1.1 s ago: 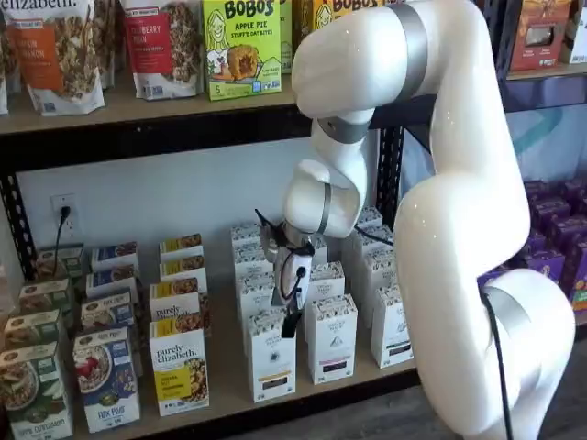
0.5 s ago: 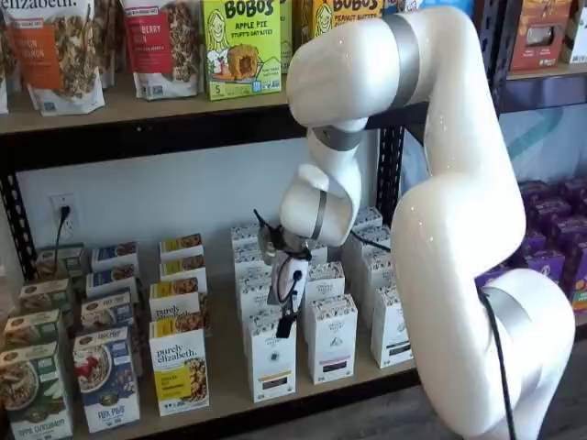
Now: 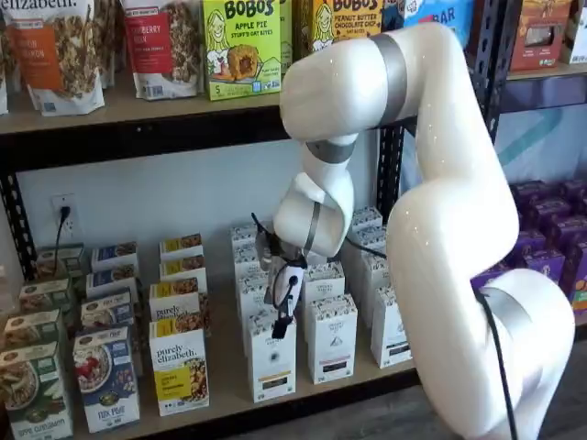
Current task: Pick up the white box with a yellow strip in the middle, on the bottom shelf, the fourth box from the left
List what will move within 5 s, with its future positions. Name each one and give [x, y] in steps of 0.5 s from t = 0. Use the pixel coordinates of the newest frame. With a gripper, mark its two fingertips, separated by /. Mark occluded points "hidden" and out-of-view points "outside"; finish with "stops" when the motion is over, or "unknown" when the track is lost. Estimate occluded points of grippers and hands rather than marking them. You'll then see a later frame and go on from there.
gripper: [278, 335]/[270, 305] [275, 333]/[268, 303] [278, 332]/[271, 303] [280, 334]/[273, 306] [280, 339]/[272, 312] [281, 342]/[273, 315] [282, 342]/[274, 315] [280, 345]/[272, 317] [278, 346]/[271, 322] [277, 347]/[271, 325] [274, 347]/[269, 329]

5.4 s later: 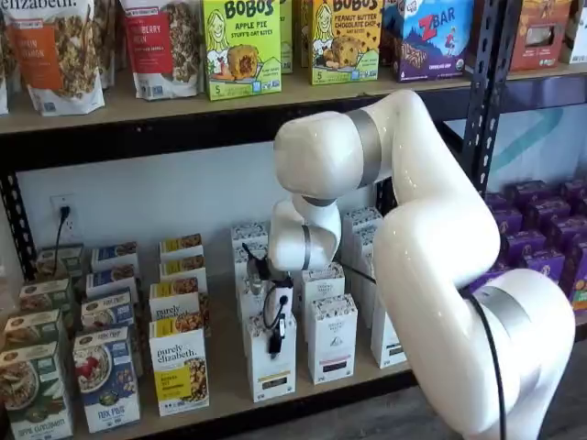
white box with yellow strip: [272, 356] [271, 359] [271, 363] [273, 370] [276, 377] [283, 381] [290, 385] [298, 379] [308, 368] [316, 355] [319, 347]
gripper: [274, 346]/[269, 329] [273, 347]/[269, 331] [274, 350]/[270, 334] [275, 359]/[271, 342] [279, 365]/[274, 348] [286, 369]/[280, 351] [294, 372]/[288, 354] [303, 368]/[296, 348] [313, 355]/[306, 335] [323, 341]/[315, 321] [327, 331]/[319, 311]

